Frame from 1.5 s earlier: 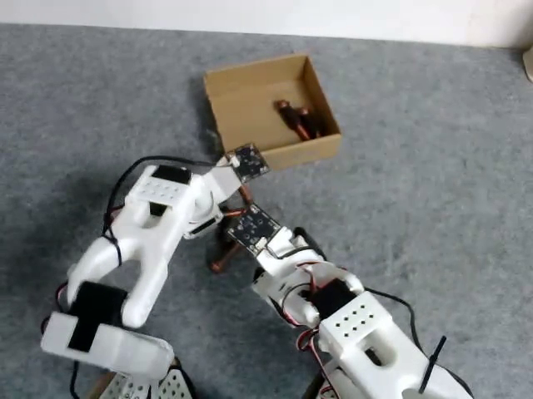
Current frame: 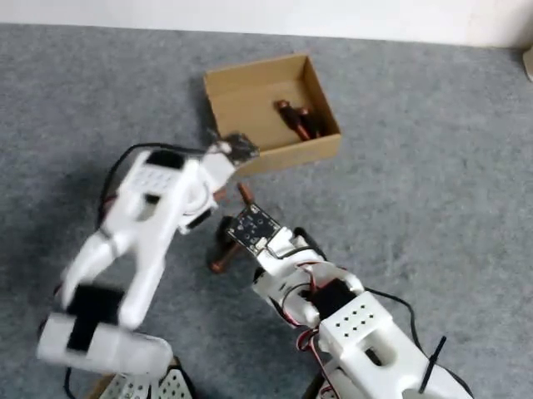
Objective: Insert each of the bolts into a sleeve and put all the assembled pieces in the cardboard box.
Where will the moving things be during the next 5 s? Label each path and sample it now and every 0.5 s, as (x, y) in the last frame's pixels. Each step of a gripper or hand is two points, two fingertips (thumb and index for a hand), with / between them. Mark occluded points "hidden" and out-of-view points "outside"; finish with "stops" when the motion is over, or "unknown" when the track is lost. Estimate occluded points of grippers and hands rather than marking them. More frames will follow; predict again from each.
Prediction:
copper bolt: (192, 201) (186, 241) (180, 281) (175, 313) (175, 313) (175, 313) (175, 313) (175, 313) (175, 311) (175, 304) (175, 297)
left gripper: (188, 196)/(193, 206) (174, 217)/(181, 226) (160, 237)/(168, 247) (145, 256)/(156, 264) (129, 270)/(146, 270) (143, 282)/(165, 279) (161, 297)/(189, 292) (169, 300)/(218, 291) (169, 300)/(234, 289) (169, 299)/(214, 289) (170, 297)/(193, 289)

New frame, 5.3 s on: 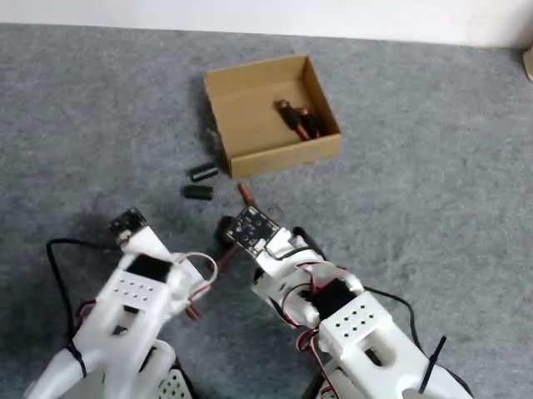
copper bolt: (175, 293) (153, 248) (150, 175) (122, 178) (120, 177) (113, 174) (111, 174) (111, 174) (111, 174) (111, 174) (117, 165)
left gripper: (171, 297)/(181, 289) (148, 251)/(158, 244) (142, 176)/(152, 170) (117, 181)/(127, 174) (116, 180)/(125, 173) (110, 177)/(119, 169) (108, 177)/(117, 169) (108, 177)/(117, 169) (108, 177)/(117, 169) (108, 177)/(117, 169) (113, 169)/(122, 161)
right gripper: (257, 268)/(297, 229) (257, 268)/(297, 229) (261, 264)/(303, 228) (301, 232)/(353, 224) (270, 235)/(323, 223) (223, 233)/(273, 224) (221, 222)/(267, 216) (217, 226)/(259, 218) (212, 231)/(251, 220) (215, 232)/(242, 224) (212, 221)/(231, 214)

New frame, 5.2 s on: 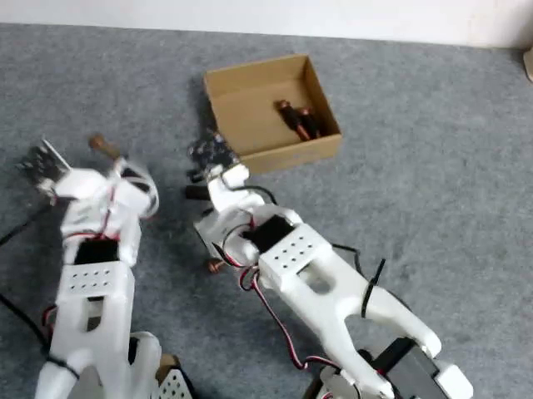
copper bolt: (122, 160) (131, 130) (172, 180) (199, 204) (194, 202) (197, 204) (203, 208) (209, 211) (211, 219) (214, 228) (214, 233)
black sleeve: hidden (212, 224) (216, 231) (221, 233) (220, 232) (220, 232) (220, 233) (220, 234) (219, 235) stops
left gripper: (116, 163)/(126, 155) (131, 137)/(144, 130) (173, 186)/(186, 181) (198, 207)/(214, 206) (191, 202)/(206, 202) (193, 204)/(207, 203) (199, 208)/(214, 208) (205, 212)/(220, 212) (184, 208)/(219, 210) (163, 205)/(219, 208) (151, 195)/(206, 198)
right gripper: (207, 214)/(227, 205) (205, 234)/(221, 213) (208, 247)/(221, 218) (214, 251)/(226, 219) (211, 248)/(223, 217) (211, 248)/(224, 218) (213, 249)/(225, 219) (214, 250)/(227, 219) (212, 251)/(225, 220) stops

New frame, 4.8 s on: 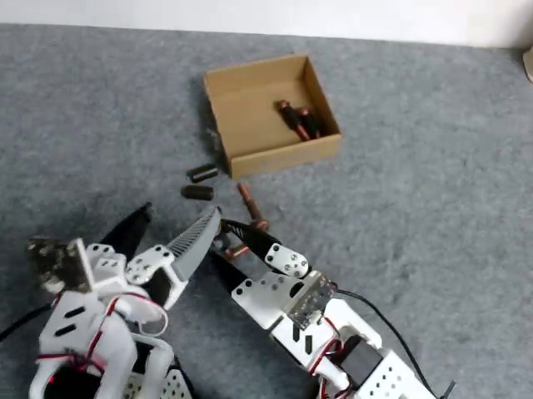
copper bolt: (215, 233) (214, 234) (213, 234) (252, 180) (290, 118) (311, 89) (306, 111) (301, 117) stops
black sleeve: (217, 238) (215, 238) (215, 239) (253, 185) (277, 152) hidden (303, 122) (302, 123) hidden hidden (301, 123)
copper bolt in black sleeve: (293, 121) (293, 121) (293, 121) (293, 121) (293, 121) (293, 121) (288, 122) (269, 127) (246, 135) (234, 140) (234, 140)
left gripper: (150, 203)/(218, 207) (152, 183)/(188, 186) (157, 180)/(168, 180) (145, 187)/(158, 187) (138, 191)/(152, 191) (138, 191)/(152, 191) (138, 191)/(152, 191) (138, 191)/(152, 191) (139, 191)/(152, 190) (141, 192)/(154, 191) (156, 203)/(167, 205)
right gripper: (210, 252)/(222, 221) (209, 252)/(220, 221) (208, 252)/(220, 221) (246, 196)/(263, 169) (281, 131)/(303, 114) (301, 96)/(324, 90) (298, 107)/(331, 101) (309, 100)/(350, 96) (293, 103)/(343, 93) (262, 150)/(318, 128) (257, 216)/(309, 186)
hand on the right: outside outside outside outside outside (371, 382)/(332, 387) (350, 380)/(314, 366) outside outside outside outside

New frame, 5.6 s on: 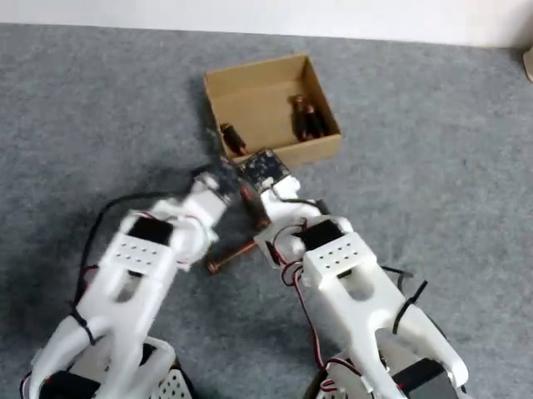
copper bolt: (233, 255) (233, 255) (233, 255) hidden hidden hidden (227, 255) (199, 251) (170, 248) (148, 248) (150, 261)
left gripper: (188, 233)/(198, 241) (212, 245)/(219, 259) (215, 244)/(223, 266) (216, 246)/(225, 269) (217, 249)/(227, 271) (222, 250)/(230, 266) (220, 251)/(226, 261) (187, 248)/(193, 260) (154, 245)/(159, 258) (126, 240)/(132, 257) (116, 233)/(130, 258)
right gripper: (270, 232)/(320, 202) (284, 229)/(336, 202) (306, 219)/(359, 193) (315, 202)/(376, 189) (325, 185)/(393, 185) (322, 184)/(391, 184) stops

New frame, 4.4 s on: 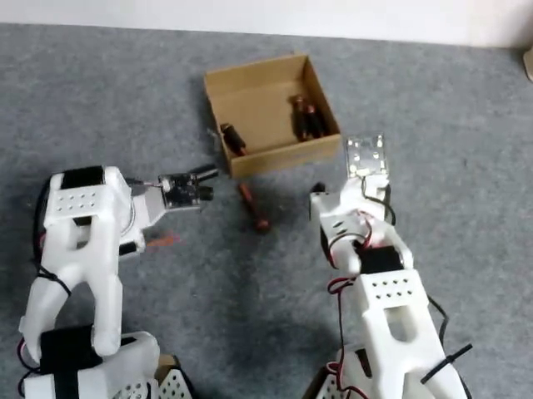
copper bolt: (147, 245) (149, 258) (150, 263) (148, 259) (147, 255) (147, 254) (146, 252) (134, 249) (129, 195) (106, 180) (71, 190)
copper bolt in black sleeve: (234, 140) (234, 140) (234, 140) (234, 140) (234, 140) (234, 140) (234, 140) (234, 140) (234, 140) (232, 135) (229, 127)
left gripper: (127, 242)/(132, 257) (118, 235)/(131, 258) (119, 246)/(136, 274) (124, 256)/(142, 283) (123, 252)/(143, 272) (123, 250)/(144, 263) (120, 255)/(137, 259) (117, 251)/(127, 242) (115, 196)/(126, 187) (91, 180)/(101, 171) (51, 189)/(61, 179)
right gripper: (319, 185)/(388, 185) (318, 184)/(388, 186) (318, 184)/(387, 186) (318, 184)/(387, 186) (318, 184)/(387, 186) (318, 184)/(387, 186) (318, 184)/(387, 186) (318, 184)/(387, 186) (281, 205)/(343, 184) (239, 207)/(290, 170) (194, 197)/(232, 150)

